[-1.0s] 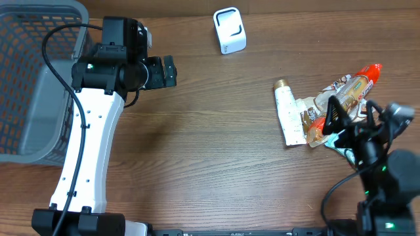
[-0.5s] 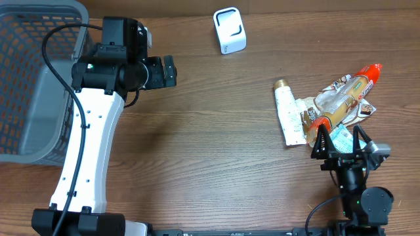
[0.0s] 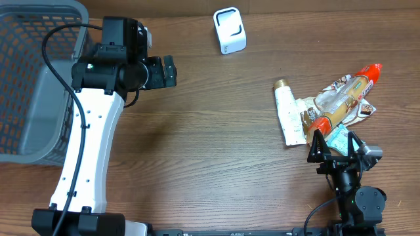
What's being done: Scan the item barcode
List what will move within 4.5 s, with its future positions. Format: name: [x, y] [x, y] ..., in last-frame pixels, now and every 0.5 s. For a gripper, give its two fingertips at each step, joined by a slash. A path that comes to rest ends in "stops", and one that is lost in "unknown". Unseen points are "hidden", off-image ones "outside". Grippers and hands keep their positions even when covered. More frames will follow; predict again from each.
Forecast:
robot's left gripper: [138, 78]/[173, 72] [138, 78]/[173, 72] [132, 66]/[168, 60] [137, 92]/[173, 97] [142, 132]/[176, 143] [140, 134]/[174, 145] stops

